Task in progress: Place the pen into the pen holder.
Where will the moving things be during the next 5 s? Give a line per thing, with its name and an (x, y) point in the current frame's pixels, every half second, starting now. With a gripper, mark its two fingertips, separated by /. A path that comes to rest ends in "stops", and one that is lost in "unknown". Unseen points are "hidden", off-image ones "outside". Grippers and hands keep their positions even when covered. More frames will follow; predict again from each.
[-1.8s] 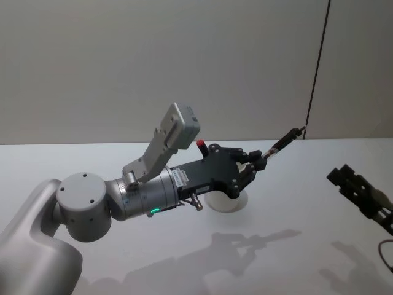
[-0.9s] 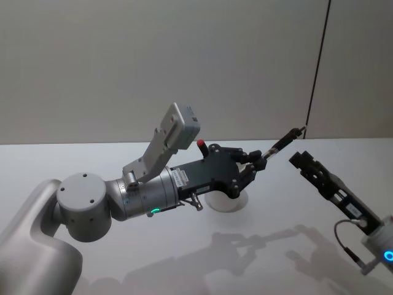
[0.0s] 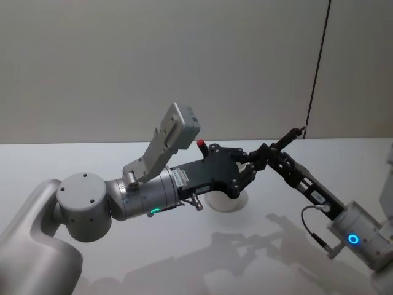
right gripper: (261, 148)/(272, 147) (256, 144)/(267, 145) (253, 146)/(264, 147) (257, 146)/(269, 147) (263, 144)/(275, 145) (267, 142)/(279, 143) (271, 141)/(283, 141) (272, 140)/(283, 140) (272, 139)/(282, 139) (272, 138)/(278, 138) (272, 137)/(277, 136)

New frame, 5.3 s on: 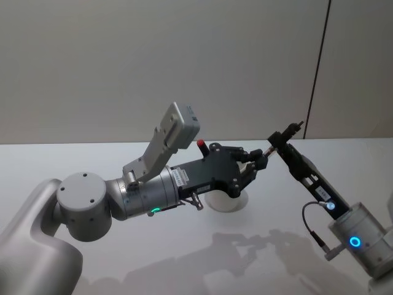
black pen with clear barrel: (270, 151) (272, 148) (274, 148) (281, 144) (292, 137) (302, 130) (311, 121) (310, 113) (303, 107) (291, 106) (278, 104)
left gripper: (260, 152)/(265, 160) (257, 148)/(271, 168) (253, 143)/(274, 175) stops
right gripper: (272, 136)/(276, 135) (276, 133)/(280, 132) (278, 132)/(282, 131) (284, 127)/(289, 126) (293, 120)/(299, 119) (302, 113)/(308, 111) (310, 104)/(317, 101) (308, 97)/(315, 93) (301, 92)/(308, 88) (289, 90)/(295, 87) (276, 90)/(282, 86)

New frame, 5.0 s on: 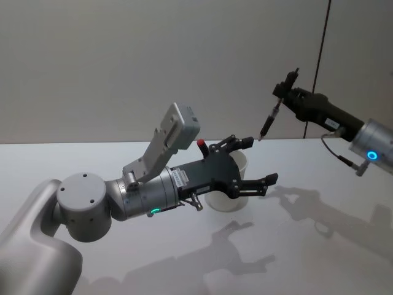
black pen with clear barrel: (278, 104) (265, 109) (253, 120) (245, 142) (237, 164) (231, 181) stops
left gripper: (252, 141)/(276, 178) (252, 141)/(276, 178) (253, 141)/(277, 178) (253, 141)/(276, 178) (252, 141)/(276, 178) (252, 141)/(276, 178) (252, 141)/(276, 178) (252, 141)/(276, 178) (252, 141)/(276, 178) (250, 141)/(274, 176) (239, 139)/(267, 172)
right gripper: (276, 90)/(282, 86) (261, 95)/(267, 91) (249, 103)/(256, 99) (242, 107)/(253, 102) (235, 112)/(249, 105) (232, 115)/(249, 106) (245, 112)/(264, 102) (266, 112)/(285, 101) (288, 119)/(310, 108) (297, 129)/(322, 117) (294, 144)/(322, 132)

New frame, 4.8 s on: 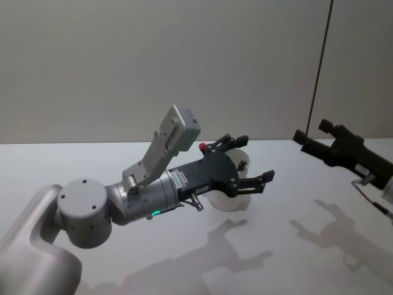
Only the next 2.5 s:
left gripper: (247, 140)/(273, 175) (228, 137)/(258, 168) (207, 137)/(241, 164) (186, 138)/(224, 162) (168, 139)/(209, 161) (162, 140)/(204, 160)
right gripper: (296, 135)/(322, 124) (290, 156)/(322, 143) (295, 167)/(333, 154) (299, 174)/(341, 161) stops

